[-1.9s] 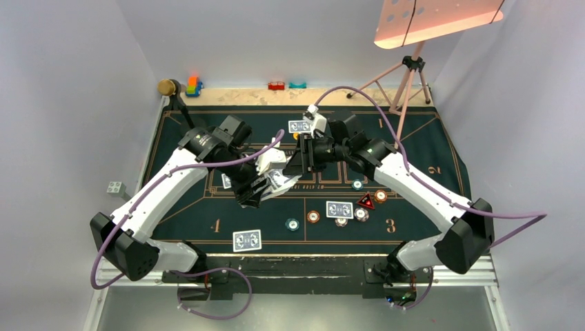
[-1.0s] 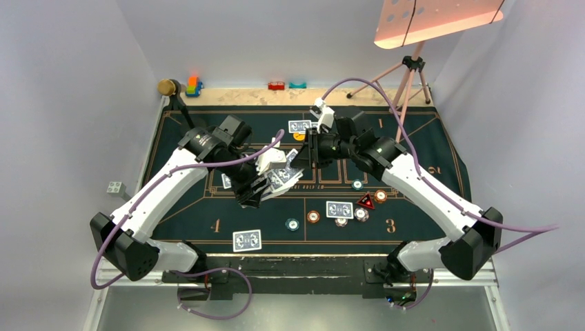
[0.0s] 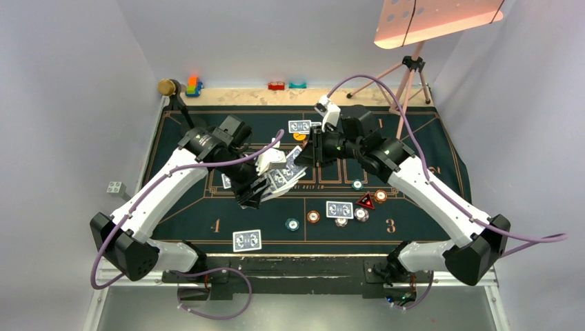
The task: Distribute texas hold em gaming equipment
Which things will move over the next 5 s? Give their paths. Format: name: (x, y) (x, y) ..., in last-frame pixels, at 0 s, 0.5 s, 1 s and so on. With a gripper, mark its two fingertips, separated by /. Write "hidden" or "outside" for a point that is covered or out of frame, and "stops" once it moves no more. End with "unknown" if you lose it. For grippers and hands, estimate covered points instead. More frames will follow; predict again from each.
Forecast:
blue-backed playing card: (292, 164) (289, 171) (285, 179) (292, 173) (302, 168) (327, 165) (339, 187) (343, 200) (339, 204) stops
robot's right gripper: (295, 161)/(298, 160) (292, 158)/(294, 158) (292, 163)/(292, 163) (300, 166)/(300, 166) (311, 153)/(311, 153) (339, 154)/(339, 154) (349, 186)/(349, 186) (352, 191)/(354, 193) (335, 159)/(350, 167) (283, 167)/(297, 169) (277, 177)/(286, 178)

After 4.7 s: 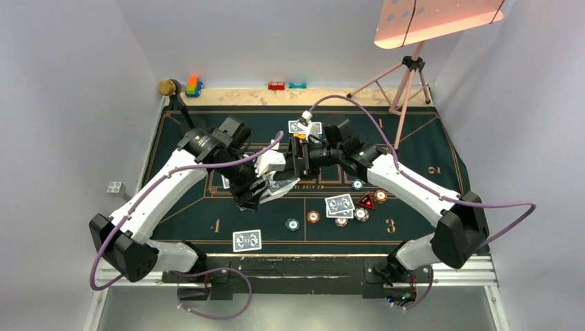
red number card with blue back: (282, 181) (282, 180) (284, 176) (289, 165) (291, 161) (301, 148) (311, 127) (309, 146) hidden hidden hidden
robot's right gripper: (275, 177)/(288, 179) (279, 176)/(286, 176) (284, 172)/(291, 172) (289, 164)/(293, 164) (291, 159)/(292, 159) (303, 146)/(303, 146) (313, 124)/(313, 124) (308, 142)/(308, 142) (312, 145)/(312, 145) (304, 156)/(304, 156) (292, 162)/(298, 159)

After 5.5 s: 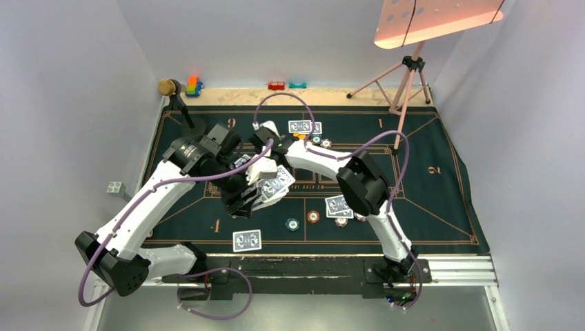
red number card with blue back: hidden hidden (304, 160) (299, 163) (297, 164) stops
red number card with blue back: (279, 180) (279, 180) (279, 180) (279, 180) (279, 180) (280, 181) (282, 181) (282, 182) (281, 182) (285, 174) (291, 163)
robot's right gripper: (272, 166)/(287, 160) (314, 143)/(330, 145) (306, 153)/(321, 156) (298, 155)/(311, 157) (289, 157)/(304, 159) (299, 137)/(318, 140) (289, 163)/(300, 165) (276, 176)/(287, 178) (279, 176)/(285, 177) (284, 169)/(288, 170) (291, 160)/(292, 160)

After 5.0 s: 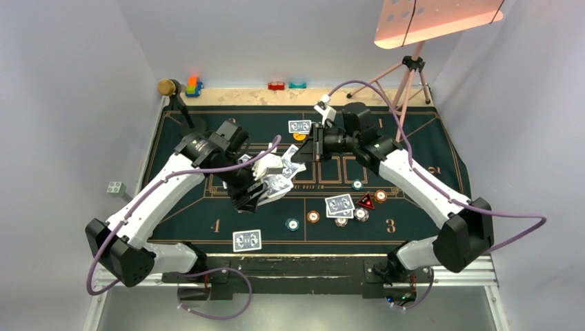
red number card with blue back: (292, 162) (309, 146) (319, 154) hidden hidden hidden hidden (287, 172) (287, 172) hidden hidden
robot's right gripper: (292, 159)/(293, 159) (311, 143)/(311, 143) (319, 147)/(319, 147) (311, 151)/(311, 151) (301, 159)/(301, 159) (292, 167)/(295, 165) (281, 173)/(295, 165) (285, 171)/(295, 166) (297, 135)/(319, 134) (284, 168)/(299, 168) (274, 179)/(287, 179)

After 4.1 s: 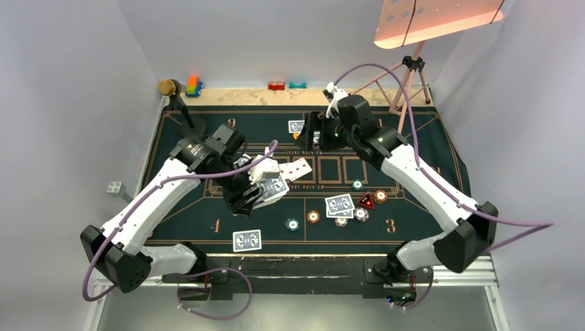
face card with blue back: (272, 187) (274, 185) (276, 183) (279, 179) (283, 173) (288, 166) (298, 155) (310, 142) hidden hidden hidden
robot's right gripper: (295, 143)/(316, 142) (281, 171)/(294, 170) (274, 178)/(285, 178) (280, 176)/(286, 177) (285, 171)/(290, 170) (291, 164)/(292, 164) (295, 154)/(295, 154) (313, 137)/(313, 137) (324, 141)/(324, 141) (315, 153)/(315, 153) (301, 165)/(303, 163)

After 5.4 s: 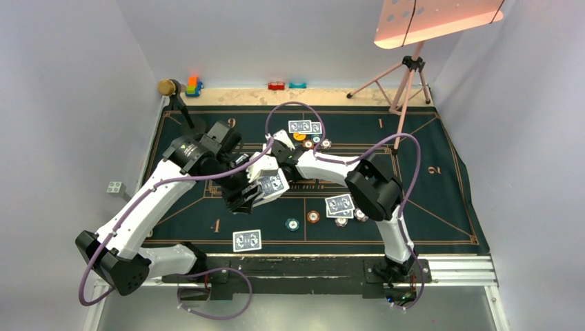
blue-backed playing card: (272, 184) (272, 184) (272, 184) (275, 182) (276, 181) (277, 179) (279, 175) (282, 168) (286, 160) (293, 153) (304, 151)
robot's right gripper: (294, 172)/(304, 167) (291, 158)/(304, 153) (301, 145)/(321, 144) (280, 174)/(294, 170) (272, 182)/(289, 178) (277, 175)/(295, 171) (281, 170)/(292, 168) (284, 165)/(289, 164) (289, 159)/(291, 158) (298, 151)/(298, 151) (312, 148)/(312, 148)

